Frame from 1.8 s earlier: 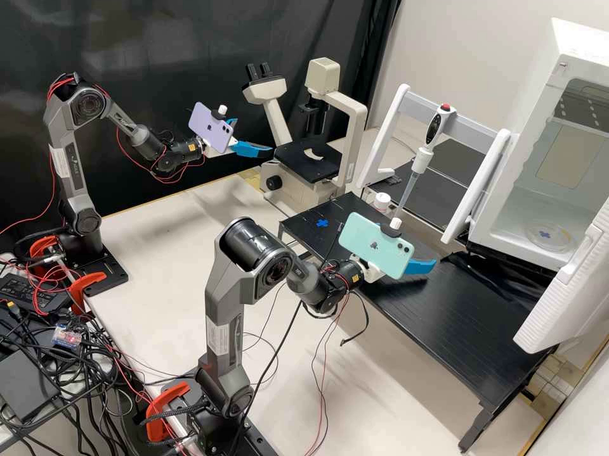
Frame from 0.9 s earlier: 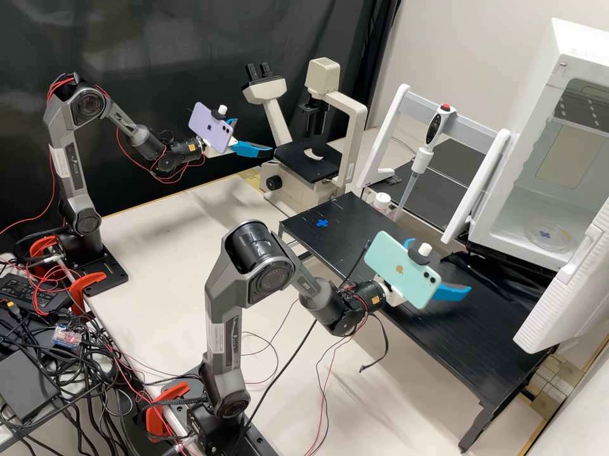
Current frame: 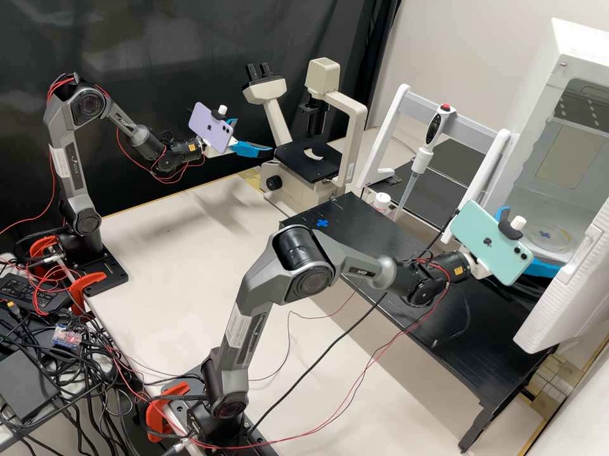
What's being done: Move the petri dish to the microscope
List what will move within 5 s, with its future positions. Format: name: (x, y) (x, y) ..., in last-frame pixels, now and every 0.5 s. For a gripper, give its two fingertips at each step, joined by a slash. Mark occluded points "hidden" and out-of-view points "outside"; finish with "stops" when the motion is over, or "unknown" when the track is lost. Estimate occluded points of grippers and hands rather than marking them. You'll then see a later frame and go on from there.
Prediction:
clear petri dish: (549, 237) (549, 237) (549, 237) (549, 237) (549, 237) (549, 237) (548, 236) (545, 234) (543, 238) (537, 249) (542, 245)
robot's right gripper: (566, 267)/(512, 212) (578, 243)/(524, 196) (575, 250)/(521, 207) (570, 252)/(515, 212) (569, 249)/(514, 210) (556, 242)/(523, 219) (557, 243)/(523, 219) (557, 246)/(523, 222) (558, 255)/(524, 229) (559, 261)/(523, 234) (565, 256)/(528, 230)

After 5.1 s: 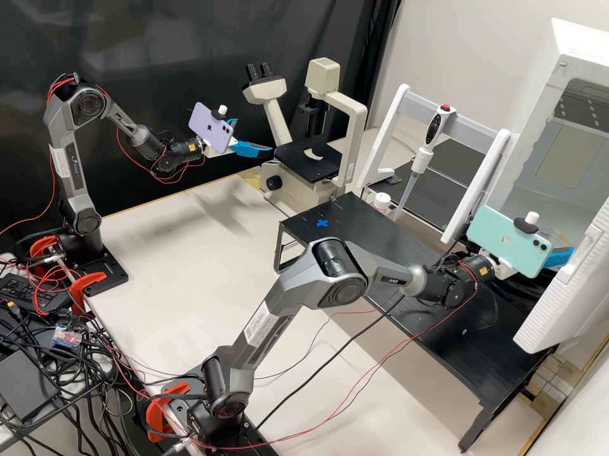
clear petri dish: (543, 243) (532, 250) (492, 240) (403, 207) (320, 168) (291, 152) hidden hidden hidden hidden hidden
robot's right gripper: (572, 250)/(534, 224) (562, 258)/(525, 232) (524, 258)/(486, 228) (419, 218)/(380, 200) (333, 160)/(293, 155) (306, 148)/(269, 148) (317, 147)/(283, 146) (321, 151)/(289, 148) (325, 153)/(293, 150) (332, 160)/(280, 155) (331, 166)/(280, 160)

